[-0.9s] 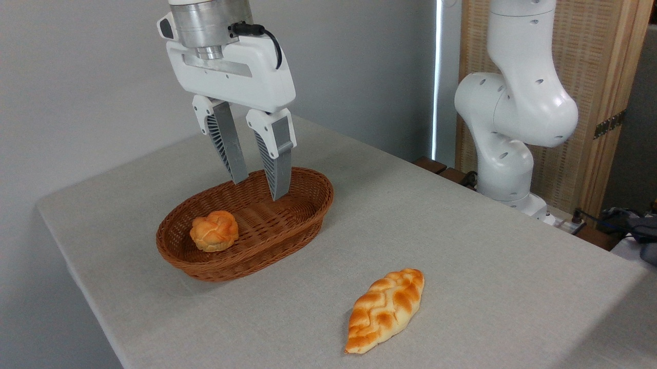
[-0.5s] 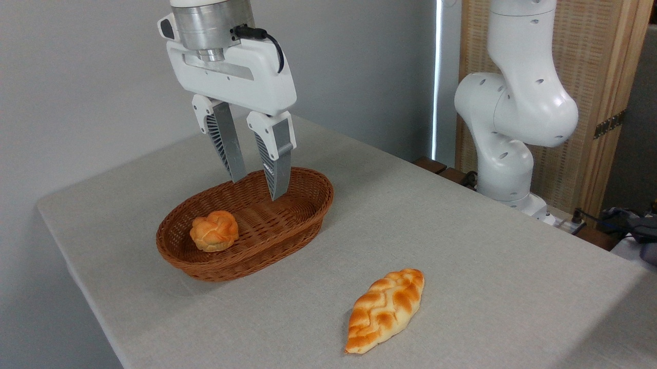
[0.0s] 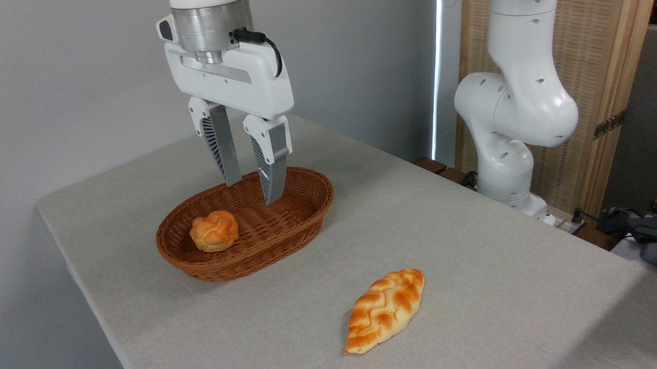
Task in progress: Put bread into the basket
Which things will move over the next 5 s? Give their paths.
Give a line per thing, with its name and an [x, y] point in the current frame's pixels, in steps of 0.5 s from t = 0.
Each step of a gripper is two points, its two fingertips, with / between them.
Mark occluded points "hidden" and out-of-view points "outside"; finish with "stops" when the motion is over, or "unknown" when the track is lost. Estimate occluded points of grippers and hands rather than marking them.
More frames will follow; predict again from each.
long braided bread: [385, 310] [385, 310] [385, 310] [385, 310] [384, 309] [378, 306] [376, 304] [355, 282] [306, 232] [274, 206] [268, 212]
robot gripper: [234, 183]/[273, 202] [300, 223]/[339, 245] [352, 256]/[390, 282] [382, 281]/[421, 304] [380, 287]/[419, 313] [373, 290]/[408, 319] [373, 291]/[398, 312] [353, 269]/[372, 286] [304, 218]/[326, 233] [271, 194]/[292, 207] [260, 195]/[285, 210]

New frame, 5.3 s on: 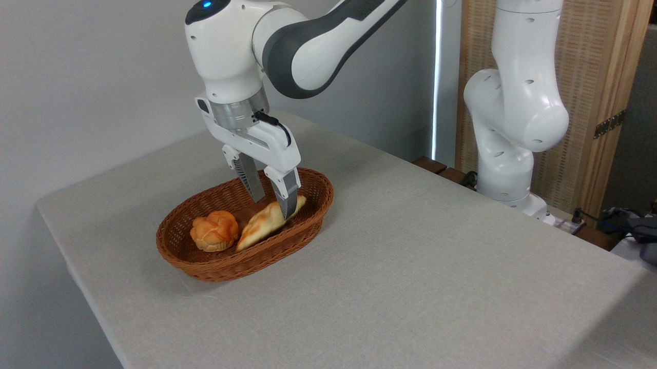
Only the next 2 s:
robot gripper: [259, 200]/[289, 217] [245, 187]/[277, 205] [220, 162]/[253, 183] [229, 169]/[264, 189] [239, 176]/[275, 195]

